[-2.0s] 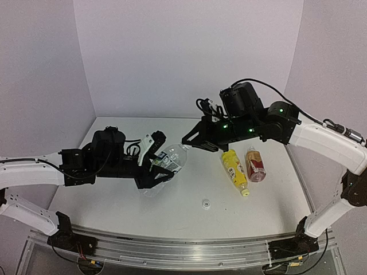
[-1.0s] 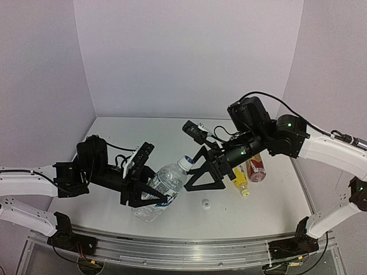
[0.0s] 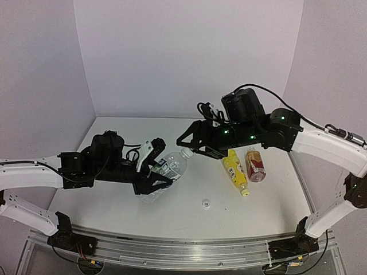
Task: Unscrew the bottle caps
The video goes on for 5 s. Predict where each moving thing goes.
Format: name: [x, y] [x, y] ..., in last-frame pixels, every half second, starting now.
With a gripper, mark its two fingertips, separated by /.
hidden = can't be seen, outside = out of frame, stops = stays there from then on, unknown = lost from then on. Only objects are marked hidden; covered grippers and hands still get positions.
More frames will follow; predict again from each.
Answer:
clear plastic water bottle: [165, 175] [165, 174] [165, 174] [166, 177] [165, 191] [166, 184] [168, 173] [167, 172] [166, 175] [162, 185] [156, 169]
blue and white bottle cap: [187, 152] [187, 151] [188, 150] [188, 151] [188, 163] [190, 154] [191, 146] [192, 147] [189, 150] [197, 169] [203, 164]
robot's left gripper: [166, 171]/[171, 182] [168, 168]/[173, 179] [168, 168]/[173, 179] [169, 167]/[174, 178] [174, 188]/[170, 199] [175, 187]/[170, 199] [170, 166]/[174, 177] [170, 167]/[175, 178] [170, 166]/[175, 177] [172, 194]/[165, 206] [164, 168]/[164, 179]
robot's right gripper: [178, 142]/[193, 150] [177, 146]/[186, 151] [180, 145]/[190, 150] [184, 143]/[189, 146] [186, 165]/[185, 162] [194, 187]/[185, 166] [186, 155]/[200, 148] [186, 141]/[198, 144] [187, 144]/[191, 145] [196, 174]/[193, 169] [197, 160]/[199, 157]

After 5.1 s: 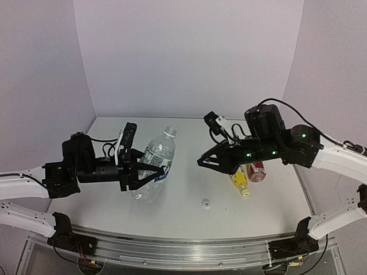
clear plastic water bottle: [155, 165] [151, 159] [149, 161] [150, 165] [157, 176] [163, 174] [179, 160] [269, 131] [294, 150] [287, 166] [286, 169]
blue and white bottle cap: [203, 160] hidden hidden [188, 197] stops
robot's left gripper: [160, 161]/[162, 171] [151, 154]/[158, 160] [150, 157]/[157, 163] [152, 160]/[157, 168] [163, 172]/[163, 184] [167, 173]/[167, 184] [160, 161]/[166, 180] [141, 155]/[157, 164] [145, 163]/[162, 172] [148, 167]/[164, 176] [152, 168]/[168, 179]
robot's right gripper: [199, 162]/[202, 159] [191, 198]/[195, 195] [185, 199]/[190, 195] [185, 195]/[198, 181] [181, 176]/[184, 155] [162, 167]/[164, 155] [170, 155]/[175, 149] [262, 113]/[272, 111] [294, 135]/[302, 138] [287, 153]/[294, 155] [282, 153]/[298, 159]

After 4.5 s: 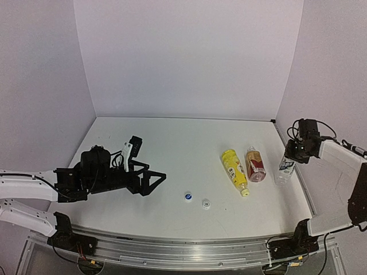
yellow bottle with yellow cap: [235, 171] [235, 171] [235, 171] [235, 171] [235, 171] [232, 171] [220, 161] [188, 162] [180, 166] [173, 161] [164, 155]
robot's left gripper: [148, 167]/[164, 176] [152, 168]/[168, 179] [152, 168]/[168, 179] [150, 166]/[167, 176] [146, 166]/[164, 172] [144, 165]/[163, 169] [143, 162]/[162, 161] [165, 158]/[180, 157] [171, 148]/[179, 143] [167, 148]/[173, 142] [151, 139]/[156, 130]
robot's right gripper: [287, 153]/[294, 155] [282, 153]/[298, 159] [289, 143]/[308, 150] [256, 132]/[274, 134] [228, 169]/[245, 162] [229, 177]/[242, 172] [222, 167]/[231, 165] [187, 167]/[193, 167] [178, 173]/[181, 172] [177, 167]/[186, 166] [191, 182]/[196, 182]

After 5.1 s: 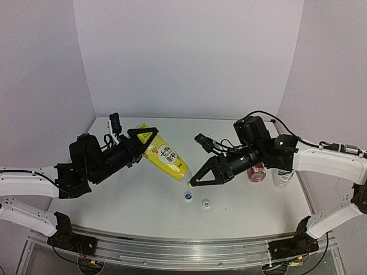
yellow bottle with yellow cap: [163, 154] [163, 153] [163, 152] [160, 158] [157, 156] [160, 146] [162, 145] [161, 143] [161, 145] [159, 153] [155, 161]
robot's left gripper: [150, 139]/[155, 130] [148, 139]/[152, 128] [149, 141]/[154, 128] [140, 159]/[149, 144] [136, 153]/[143, 138] [147, 128]/[153, 118] [154, 127]/[156, 118] [152, 127]/[154, 117] [150, 131]/[154, 119] [148, 144]/[156, 131] [141, 156]/[150, 141]
robot's right gripper: [192, 183]/[195, 183] [190, 182]/[192, 183] [192, 181]/[194, 179] [187, 185]/[191, 179] [184, 190]/[198, 170] [193, 173]/[202, 173] [187, 174]/[190, 175] [187, 175]/[188, 177] [188, 175]/[189, 175] [184, 180]/[186, 180] [180, 185]/[183, 184]

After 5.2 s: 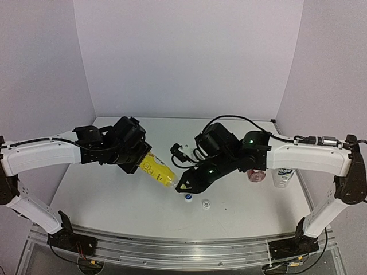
yellow bottle with yellow cap: [153, 166] [152, 165] [154, 161] [153, 148] [153, 143] [151, 141] [155, 144] [154, 155] [152, 158] [151, 156] [148, 144]
robot's left gripper: [138, 162]/[148, 148] [136, 163]/[145, 149] [141, 148]/[149, 136] [145, 126]/[146, 116] [145, 126]/[147, 115] [142, 125]/[143, 113] [143, 128]/[145, 116] [141, 149]/[150, 135] [138, 159]/[146, 145] [139, 143]/[146, 131] [138, 126]/[141, 115]
robot's right gripper: [178, 190]/[182, 187] [176, 192]/[183, 183] [190, 173]/[204, 167] [178, 176]/[183, 177] [175, 175]/[179, 178] [175, 177]/[178, 179] [176, 177]/[179, 178] [178, 186]/[183, 183] [179, 189]/[187, 179] [182, 190]/[198, 177] [173, 183]/[180, 183]

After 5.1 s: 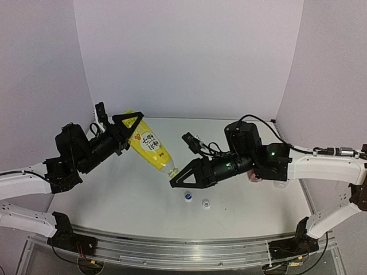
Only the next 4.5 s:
yellow bottle with yellow cap: [147, 143] [147, 143] [144, 142] [145, 142] [148, 152] [144, 161] [144, 158] [141, 146] [142, 143] [141, 142]
robot's left gripper: [138, 125]/[141, 115] [139, 126]/[140, 115] [134, 125]/[135, 114] [134, 127]/[135, 115] [133, 149]/[141, 134] [126, 164]/[134, 149] [130, 150]/[136, 136] [128, 132]/[130, 119] [131, 129]/[132, 117] [130, 129]/[131, 116]
robot's right gripper: [172, 183]/[178, 183] [168, 177]/[172, 179] [166, 174]/[170, 177] [168, 174]/[170, 175] [171, 181]/[176, 178] [173, 185]/[177, 178] [176, 187]/[195, 170] [169, 179]/[178, 181] [165, 174]/[172, 177] [166, 172]/[169, 174]

